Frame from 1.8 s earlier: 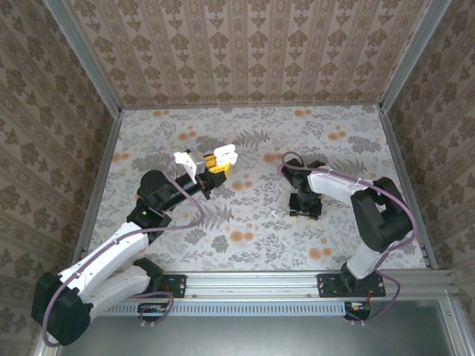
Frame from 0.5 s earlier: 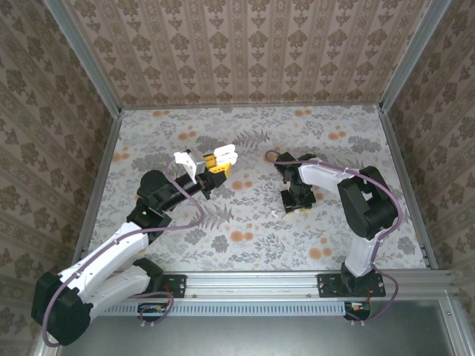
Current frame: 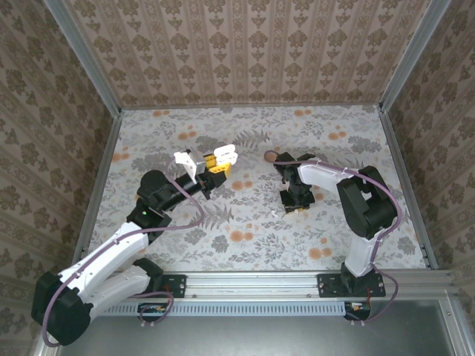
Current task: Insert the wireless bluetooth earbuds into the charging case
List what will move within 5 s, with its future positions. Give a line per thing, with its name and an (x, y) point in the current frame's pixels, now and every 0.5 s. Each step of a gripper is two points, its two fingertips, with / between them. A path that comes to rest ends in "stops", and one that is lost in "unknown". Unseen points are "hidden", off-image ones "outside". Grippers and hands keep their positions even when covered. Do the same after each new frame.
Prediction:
white charging case: (226, 155) (227, 155) (233, 156) (239, 157) stops
robot's left gripper: (225, 159)/(229, 164) (226, 159)/(230, 164) (234, 163)/(238, 167) (239, 161)/(243, 166) stops
robot's right gripper: (292, 211)/(299, 210) (293, 210)/(299, 209) (289, 171)/(296, 170) (259, 149)/(267, 147) (247, 149)/(254, 145) (245, 148)/(252, 145) (243, 152)/(249, 148) (241, 152)/(248, 149) (242, 155)/(250, 151) (240, 155)/(251, 150) (238, 157)/(251, 152)

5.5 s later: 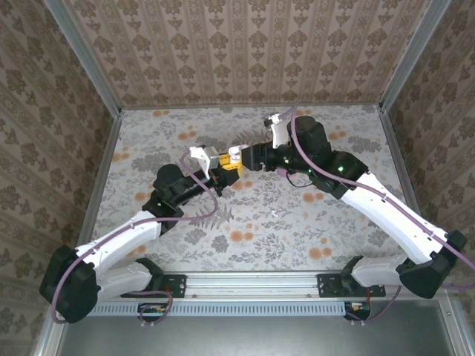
white charging case: (240, 155) (237, 155) (235, 154) (230, 153) (230, 153) (230, 153) (230, 153) (231, 153) (232, 154) (235, 155) (239, 156)
white earbud: (274, 214) (274, 214) (274, 214) (274, 214) (274, 214) (274, 214) (275, 214) (276, 210) (278, 206) (279, 203) hidden
robot's left gripper: (240, 159)/(243, 163) (238, 159)/(241, 164) (235, 158)/(238, 163) (230, 156)/(234, 162) (230, 156)/(234, 162) (230, 156)/(234, 162) (230, 157)/(234, 162) (231, 157)/(235, 162) (231, 157)/(235, 162) (235, 159)/(239, 164) (238, 159)/(242, 164)
robot's right gripper: (241, 153)/(255, 149) (277, 147)/(289, 148) (275, 200)/(287, 199) (268, 213)/(279, 209) (269, 213)/(279, 209) (270, 215)/(280, 210) (271, 213)/(279, 210) (271, 213)/(278, 210) (272, 212)/(279, 209) (274, 186)/(281, 186) (278, 165)/(285, 166)

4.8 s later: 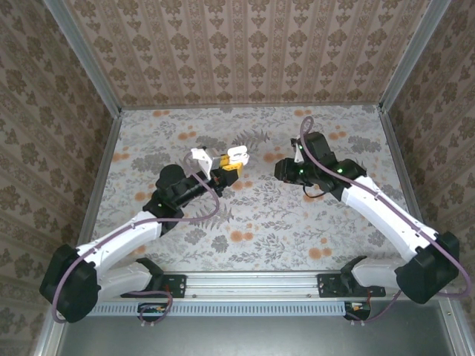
white charging case: (238, 156) (240, 156) (241, 156) (242, 156) (242, 156) (243, 156) (243, 156) (243, 156) (243, 157) (246, 159) (248, 164)
white earbud: (244, 158) (246, 158) (247, 158) (248, 158) hidden hidden hidden hidden hidden (252, 162) (254, 166)
robot's left gripper: (238, 159)/(241, 164) (239, 159)/(243, 163) (241, 159)/(245, 164) (241, 159)/(245, 164) (242, 158)/(246, 163) (242, 158)/(246, 163) (242, 158)/(246, 163) (242, 158)/(246, 163) (242, 158)/(246, 163) (245, 164)/(248, 170) (247, 167)/(250, 173)
robot's right gripper: (276, 171)/(283, 172) (279, 158)/(285, 161) (266, 149)/(271, 151) (250, 144)/(255, 146) (237, 145)/(244, 146) (236, 150)/(242, 151) (236, 152)/(243, 153) (235, 152)/(244, 153) (234, 149)/(244, 149) (261, 130)/(273, 133) (247, 149)/(258, 150)

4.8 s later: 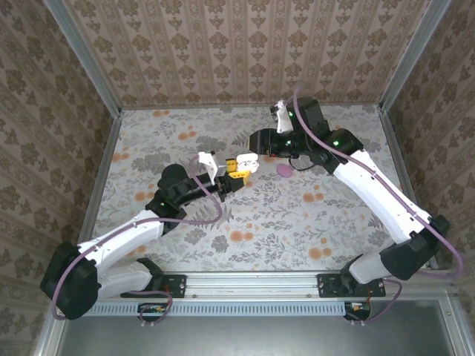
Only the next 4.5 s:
white charging case: (248, 163) (249, 165) (252, 171) (256, 177) (258, 187) (258, 197) stops
robot's left gripper: (247, 166)/(250, 172) (247, 167)/(250, 172) (246, 164)/(249, 170) (248, 171)/(252, 175) (258, 188)/(262, 190) (255, 198)/(261, 198) (242, 193)/(253, 193) (175, 171)/(201, 172) (135, 174)/(162, 169) (145, 174)/(170, 174)
robot's right gripper: (250, 144)/(262, 145) (247, 150)/(258, 151) (253, 156)/(263, 157) (286, 157)/(299, 161) (296, 164)/(309, 170) (297, 167)/(309, 174) (306, 162)/(322, 169) (323, 176)/(349, 178) (321, 170)/(344, 170) (317, 165)/(343, 165)

